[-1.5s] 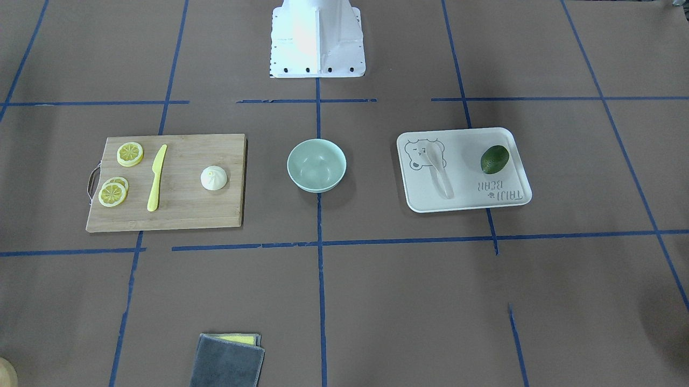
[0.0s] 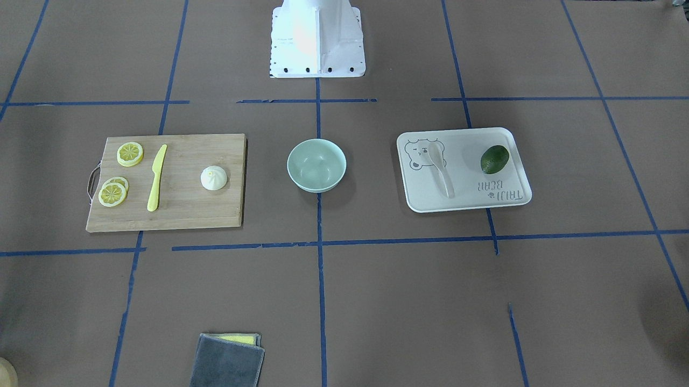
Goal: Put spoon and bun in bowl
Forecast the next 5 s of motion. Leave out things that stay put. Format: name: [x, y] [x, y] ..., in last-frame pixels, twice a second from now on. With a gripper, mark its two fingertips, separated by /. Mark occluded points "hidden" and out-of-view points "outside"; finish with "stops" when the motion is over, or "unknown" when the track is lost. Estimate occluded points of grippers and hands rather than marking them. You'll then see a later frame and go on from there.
white spoon: [440, 168] [440, 168] [440, 168] [440, 168] [440, 168] [440, 168] [439, 167] [429, 165] [381, 166] [360, 169] [339, 173]
robot's left gripper: outside [663, 174]/[614, 155] [564, 182]/[523, 172] [496, 191]/[473, 192] [462, 187]/[441, 189] [455, 185]/[435, 186] [449, 185]/[440, 186] [439, 181]/[433, 182] [392, 182]/[386, 185] [340, 185]/[334, 189] [356, 166]/[331, 173]

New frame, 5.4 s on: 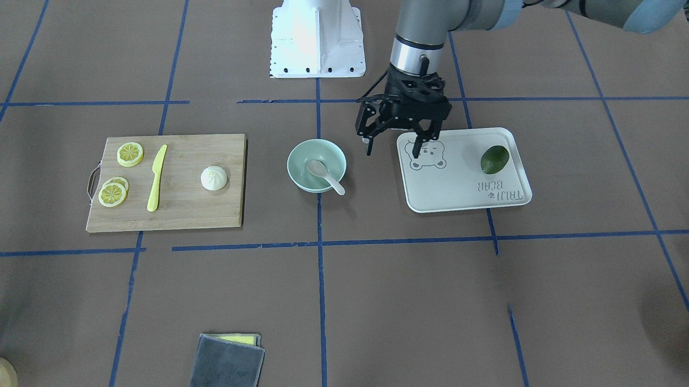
round white bun: [214, 178] [214, 178] [214, 178] [214, 178] [214, 178] [214, 178] [214, 178] [241, 173] [281, 164] [303, 162] [307, 165]
robot's left gripper: [414, 159]/[370, 156] [622, 196]/[565, 178] outside outside stops
robot's right gripper: outside outside outside [85, 147]/[31, 163] [182, 155]/[138, 168] [224, 159]/[190, 169] [226, 173]/[205, 179] [222, 179]/[217, 181] [279, 160]/[274, 161] [312, 156]/[308, 157] [322, 156]/[290, 162]

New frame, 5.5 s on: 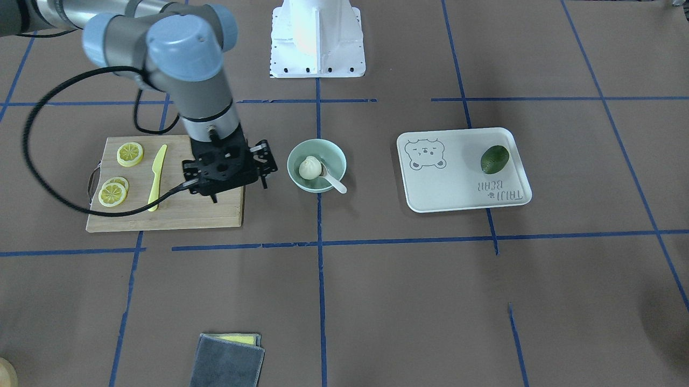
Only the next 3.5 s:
robot's right gripper: [264, 189]/[218, 201] [64, 222]/[4, 248] outside outside stops

